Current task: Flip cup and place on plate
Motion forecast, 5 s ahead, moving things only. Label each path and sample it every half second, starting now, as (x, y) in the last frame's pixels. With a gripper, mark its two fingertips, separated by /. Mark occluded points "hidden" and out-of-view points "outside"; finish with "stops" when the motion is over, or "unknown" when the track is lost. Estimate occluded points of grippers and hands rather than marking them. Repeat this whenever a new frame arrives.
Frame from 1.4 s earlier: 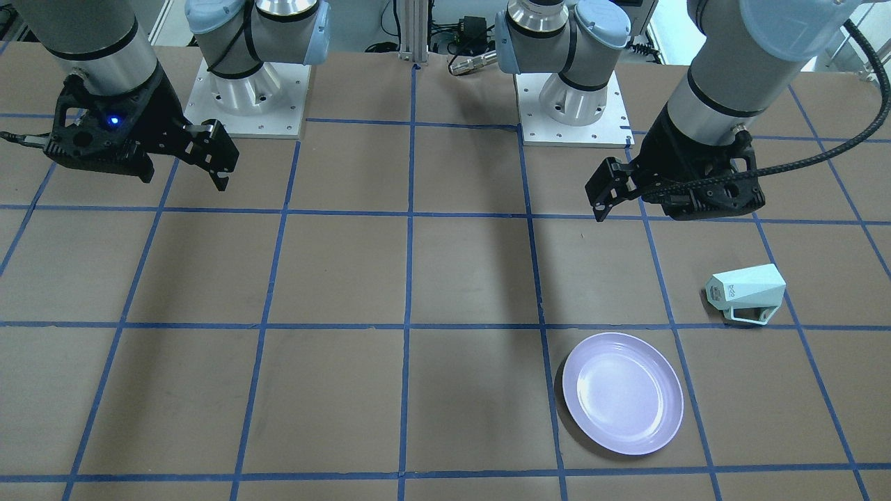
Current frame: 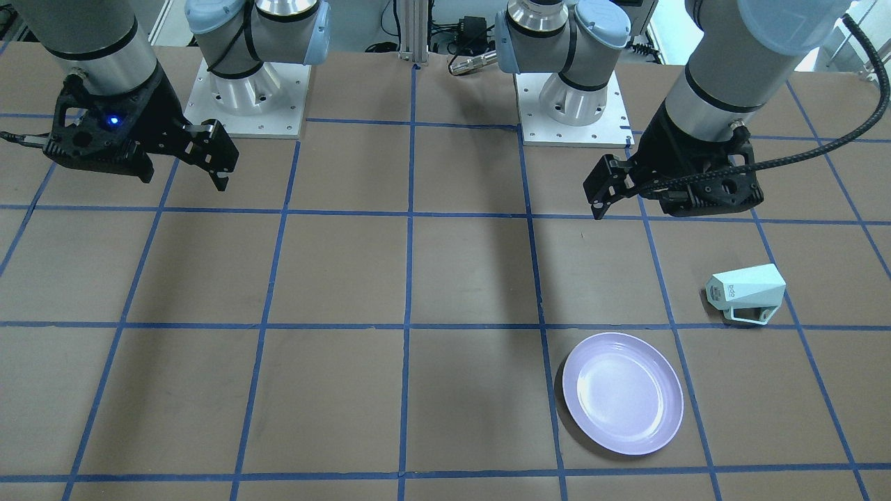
robot's left gripper: (659, 209)/(597, 215) (658, 209)/(596, 215) (681, 213)/(621, 222) (758, 220)/(701, 227) (823, 216)/(772, 220) (845, 229)/(801, 226) (842, 256)/(802, 243) (816, 284)/(781, 266) (789, 295)/(760, 277) (775, 298)/(750, 282) (757, 288)/(746, 282)

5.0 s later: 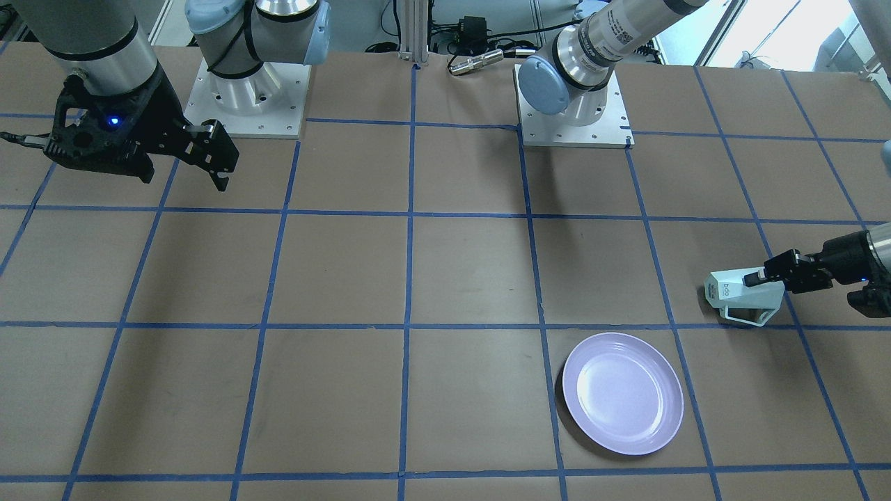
mint green faceted cup: (745, 294) (762, 300) (780, 306) (767, 341) (725, 376) (676, 385) (641, 390) stops
robot's left gripper: (758, 288)/(746, 282) (777, 288)/(774, 287) (786, 292)/(785, 292) (773, 333)/(771, 333) (688, 367)/(686, 366) (636, 376)/(634, 375) (626, 374)/(624, 373) (635, 373)/(615, 361) (675, 355)/(614, 336) (699, 307)/(633, 301) (684, 269)/(619, 273)

